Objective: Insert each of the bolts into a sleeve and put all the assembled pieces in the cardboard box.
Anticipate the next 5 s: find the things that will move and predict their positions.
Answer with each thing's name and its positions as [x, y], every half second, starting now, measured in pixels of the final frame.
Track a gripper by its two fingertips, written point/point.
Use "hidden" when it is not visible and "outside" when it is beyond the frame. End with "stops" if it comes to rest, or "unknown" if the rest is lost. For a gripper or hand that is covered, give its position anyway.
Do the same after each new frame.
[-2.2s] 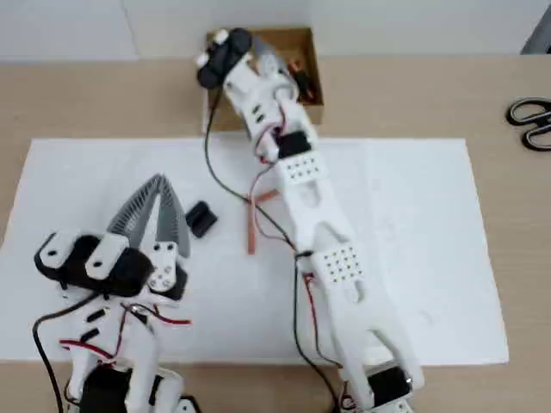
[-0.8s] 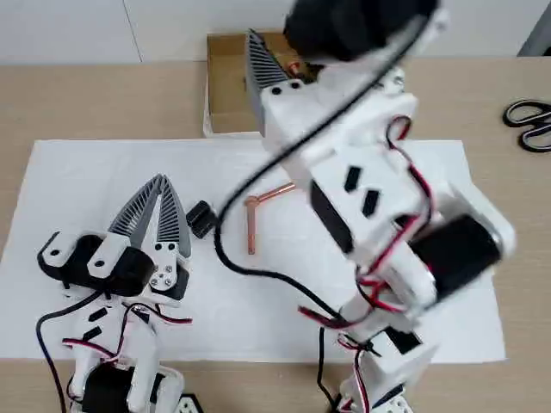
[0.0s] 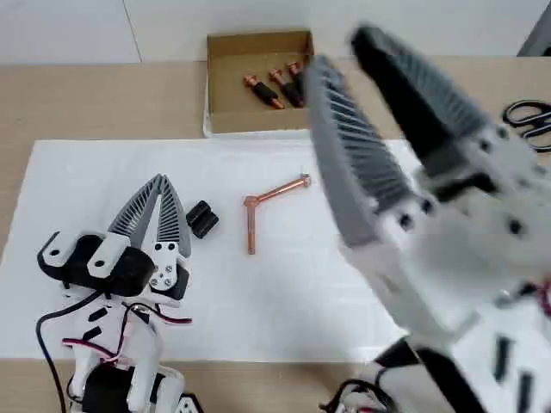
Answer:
left gripper: [158, 175]/[164, 176] [160, 176]/[166, 177] [164, 181]/[169, 181] [166, 182]/[171, 183] [155, 189]/[161, 190] [117, 208]/[124, 208] [103, 215]/[110, 215] [108, 216]/[115, 216] [136, 213]/[142, 214] [146, 208]/[152, 209] [146, 203]/[153, 204]
right gripper: [317, 57]/[360, 28] outside [435, 53]/[478, 53] [367, 114]/[404, 112] [295, 169]/[325, 163] [248, 180]/[274, 168] [224, 172]/[247, 160] [203, 168]/[226, 156] [236, 179]/[259, 170] [290, 188]/[314, 182] [313, 192]/[337, 188]

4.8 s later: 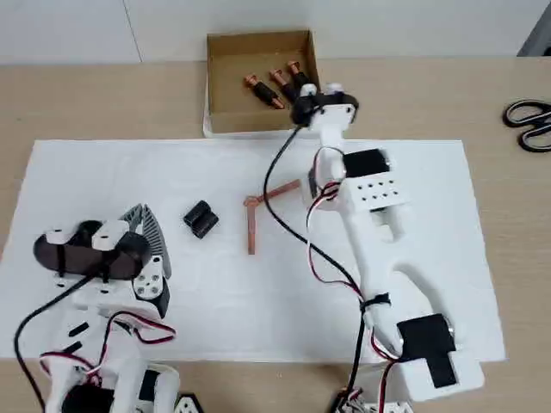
black sleeve: [196, 213] [196, 213] [196, 213] [196, 213] [196, 213] [196, 213] [193, 214] [179, 213] [169, 198] hidden [300, 212]
left gripper: [139, 204]/[146, 205] [155, 201]/[165, 202] [170, 198]/[187, 200] [179, 198]/[200, 209] [182, 198]/[202, 213] [184, 202]/[202, 216] [186, 206]/[200, 219] [175, 206]/[187, 218] [165, 190]/[177, 201] [202, 186]/[215, 196] [268, 199]/[283, 208]
right gripper: [313, 191]/[337, 187] [312, 193]/[336, 189] [311, 195]/[335, 191] [311, 195]/[335, 191] [311, 195]/[335, 191] [311, 195]/[336, 191] [312, 195]/[336, 191] [312, 195]/[336, 191] [319, 195]/[343, 191] [365, 191]/[394, 190] [412, 215]/[441, 215]

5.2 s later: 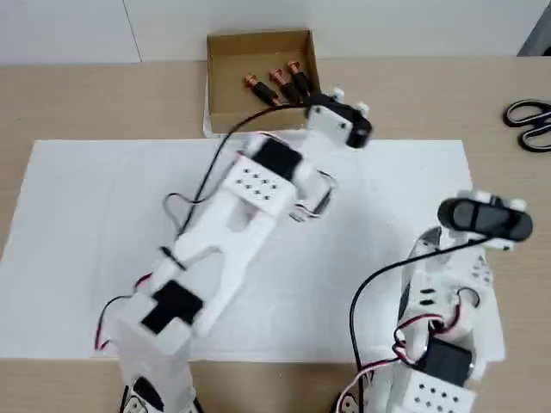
black sleeve: [300, 212] [329, 204] [340, 218] stops
left gripper: [294, 205]/[310, 213] [322, 200]/[338, 204] [332, 214]/[349, 217] [328, 206]/[348, 209] [299, 185]/[324, 189] [241, 171]/[267, 175] [183, 157]/[211, 161] [179, 157]/[209, 158] [167, 171]/[192, 172] [143, 173]/[167, 172] [140, 174]/[164, 173]
right gripper: [425, 231]/[453, 231] [435, 252]/[460, 251] [436, 252]/[461, 251] [436, 252]/[461, 251] [423, 246]/[448, 244] [391, 231]/[417, 228] [360, 216]/[387, 211] [343, 216]/[370, 208] [331, 214]/[358, 207] [325, 215]/[351, 210] [321, 218]/[350, 215]

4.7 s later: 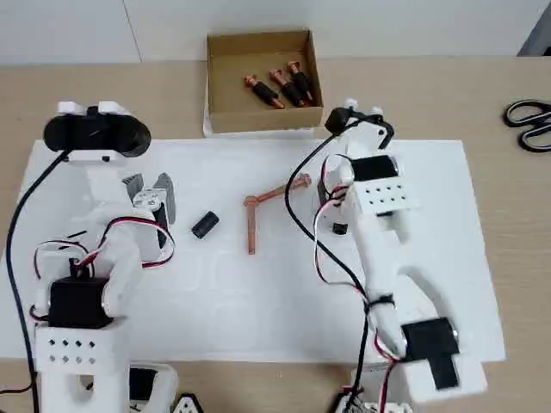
black sleeve: [341, 219] [341, 219] [341, 219] [341, 219] [335, 221] [326, 206] hidden hidden [368, 208] [377, 205] [374, 209]
left gripper: [140, 174]/[164, 173] [140, 174]/[164, 173] [140, 174]/[164, 173] [140, 174]/[164, 173] [140, 174]/[164, 173] [142, 168]/[167, 168] [162, 169]/[187, 171] [186, 174]/[210, 179] [199, 178]/[222, 185] [212, 179]/[236, 187] [258, 180]/[271, 199]
right gripper: [325, 217]/[350, 213] [321, 219]/[350, 216] [323, 220]/[351, 218] [325, 221]/[351, 221] [327, 218]/[344, 221] [318, 203]/[335, 206] [317, 180]/[336, 180] [327, 178]/[351, 175] [354, 200]/[380, 196] [364, 197]/[389, 194] [362, 201]/[385, 198]

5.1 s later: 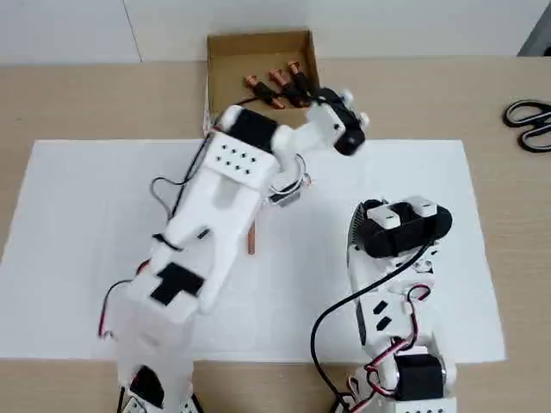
left gripper: [274, 181]/[283, 203] [275, 180]/[284, 200] [277, 179]/[284, 196] [279, 178]/[284, 193] [276, 157]/[282, 173] [284, 169]/[290, 191] [284, 178]/[290, 203] [280, 176]/[286, 201] [281, 174]/[287, 197] [281, 173]/[286, 194] [281, 172]/[286, 190]

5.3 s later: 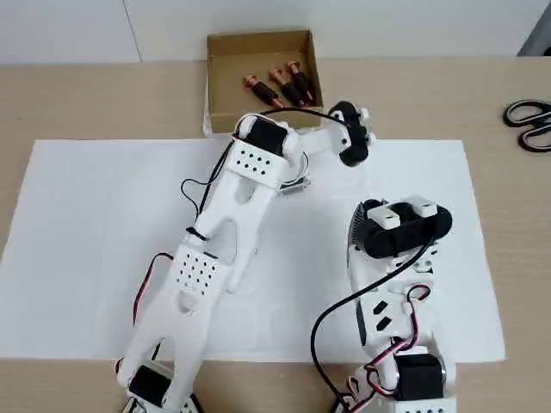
black sleeve: [373, 211] [372, 212] [371, 213] [364, 213] [347, 211] [331, 206] [314, 199] [304, 195] stops
copper bolt: hidden hidden hidden [285, 172] [297, 152] [263, 131] [218, 109] [173, 81] [154, 65] [168, 86] [183, 106]
left gripper: [281, 171]/[286, 188] [281, 172]/[286, 187] [282, 173]/[286, 186] [287, 165]/[292, 177] [300, 144]/[306, 156] [261, 126]/[273, 135] [209, 109]/[229, 114] [162, 83]/[188, 84] [143, 66]/[172, 65] [157, 84]/[183, 85] [172, 101]/[195, 104]
right gripper: [361, 203]/[384, 200] [360, 204]/[383, 201] [359, 206]/[382, 202] [351, 206]/[375, 202] [335, 204]/[357, 199] [318, 200]/[340, 192] [301, 196]/[323, 185] [291, 192]/[313, 180] stops

